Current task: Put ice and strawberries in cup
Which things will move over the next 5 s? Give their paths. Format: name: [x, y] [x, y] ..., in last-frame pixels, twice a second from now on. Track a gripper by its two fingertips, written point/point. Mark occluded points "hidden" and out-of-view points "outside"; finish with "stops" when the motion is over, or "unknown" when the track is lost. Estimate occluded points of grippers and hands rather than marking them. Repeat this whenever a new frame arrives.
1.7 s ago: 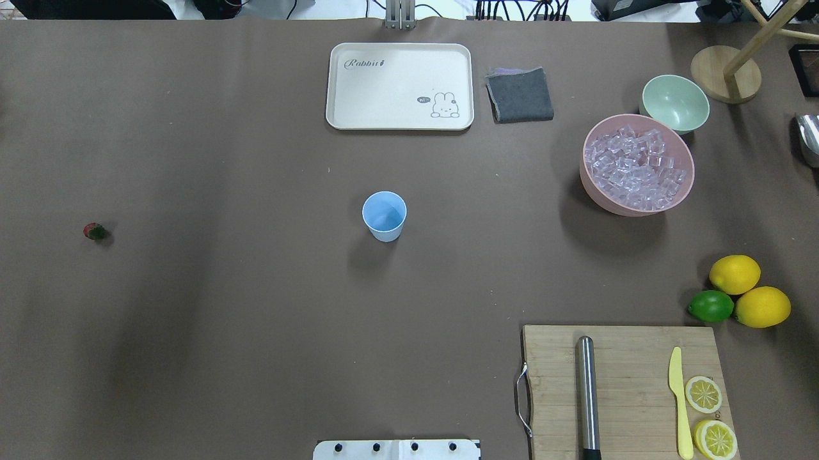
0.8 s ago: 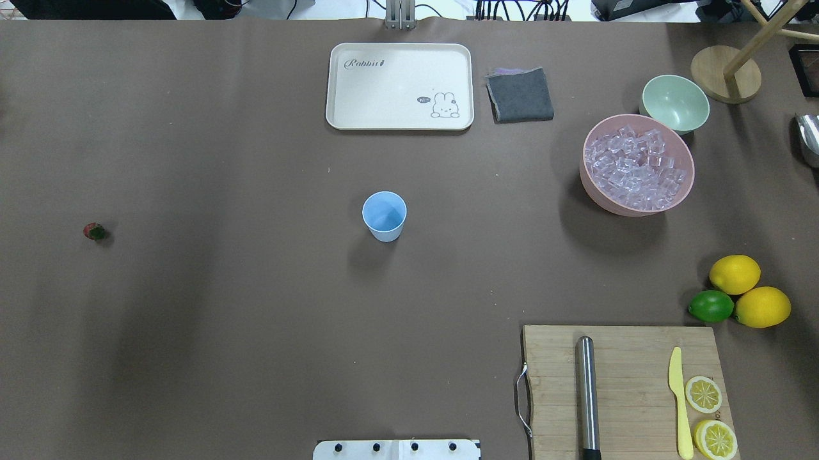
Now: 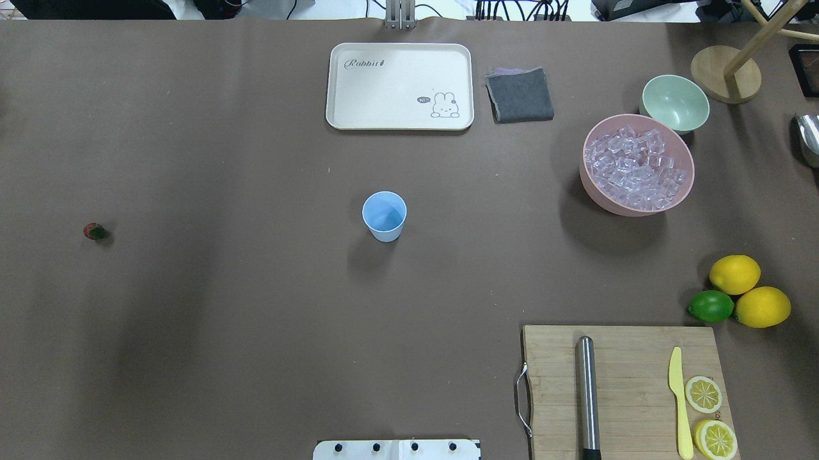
robot's right gripper: outside outside outside outside outside outside [746, 138]/[797, 136] [673, 142]/[720, 143] [626, 137]/[672, 136] [614, 151]/[657, 148] [612, 161]/[655, 158]

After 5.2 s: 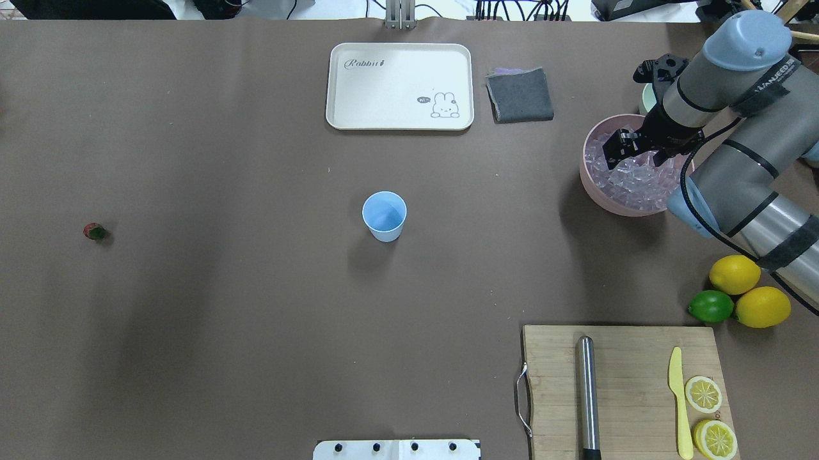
clear ice cube: [631, 171] [631, 171] [631, 171] [631, 174] [631, 171] [626, 152] [590, 146] [518, 168] [447, 190] [395, 205] [385, 214]
robot's right gripper: [611, 165]/[654, 163] [609, 174]/[652, 171] [612, 179]/[653, 176] [616, 179]/[639, 177] [617, 173]/[640, 172] [618, 153]/[642, 152] [563, 139]/[586, 141] [459, 174]/[483, 179] [394, 195]/[419, 201] [377, 204]/[402, 209] [377, 203]/[402, 208]

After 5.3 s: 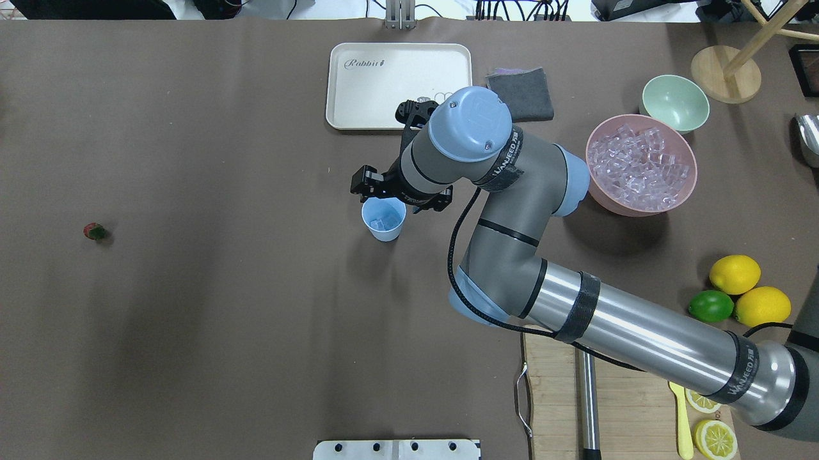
robot's right gripper: [367, 198]/[411, 207] [372, 183]/[421, 196] [466, 152]/[517, 166] [570, 147]/[624, 150] [604, 153]/[659, 149] [606, 154]/[656, 150] [612, 168]/[658, 164] [610, 178]/[655, 173] [613, 176]/[658, 171] [618, 180]/[663, 174] [622, 184]/[662, 179]

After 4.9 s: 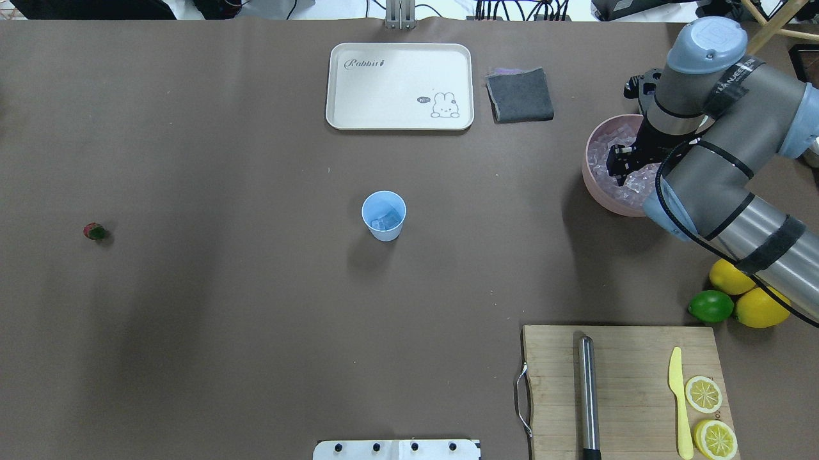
clear ice cube: [640, 183] [645, 182] [654, 169] [576, 180] [497, 190] [431, 199] [403, 205] [385, 210] [387, 214] stops
robot's right gripper: [621, 183]/[663, 178] [633, 185]/[650, 182] [648, 168]/[660, 166] [609, 138]/[621, 138] [508, 157]/[519, 160] [414, 196]/[426, 199] [380, 200]/[392, 204] [379, 201]/[391, 204] [372, 194]/[398, 201] [393, 161]/[443, 178] [512, 140]/[561, 157]

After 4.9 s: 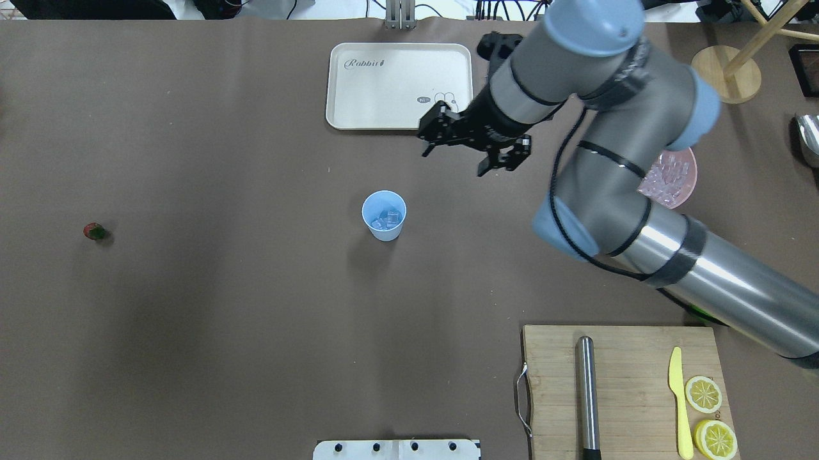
red strawberry: [95, 231] [95, 231] [95, 231] [95, 231] hidden hidden [95, 231] [93, 214] [137, 196] [236, 195] [336, 193]
robot's left gripper: outside outside/[21, 166] [32, 193]/[78, 208] [57, 216]/[100, 229] [65, 222]/[106, 235] [73, 220]/[112, 232] [86, 225]/[104, 231] [88, 217]/[104, 222] [102, 168]/[118, 173] [202, 142]/[219, 141] [327, 188]/[345, 184]
robot's right gripper: [489, 143]/[537, 161] [592, 137]/[639, 147] [625, 142]/[671, 151] stops

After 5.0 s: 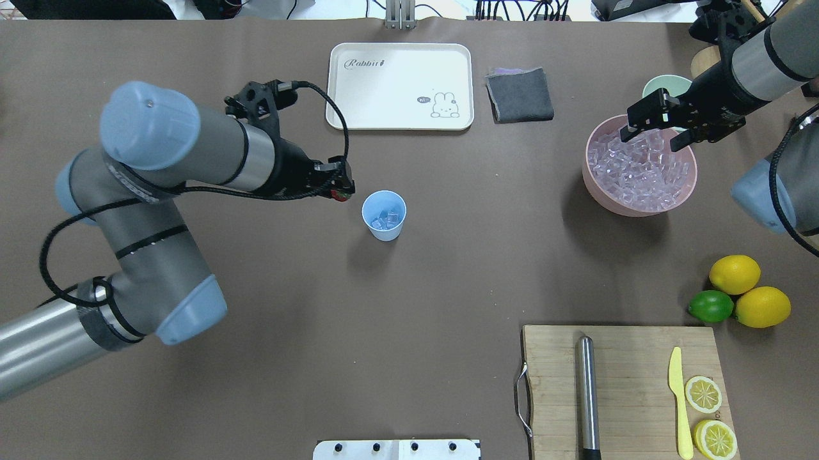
red strawberry: [342, 193] [381, 208] stops
robot's left gripper: [332, 190]/[350, 187] [374, 209]/[392, 205] [376, 208]/[394, 205] [363, 205]/[399, 199] [330, 173]/[378, 168] [209, 119]/[259, 132] [63, 101]/[115, 119] outside outside outside outside
robot's right gripper: [623, 138]/[669, 147] [624, 138]/[670, 147] [624, 139]/[671, 147] [626, 140]/[672, 149] [635, 138]/[681, 147] [699, 141]/[746, 147] outside outside outside stops

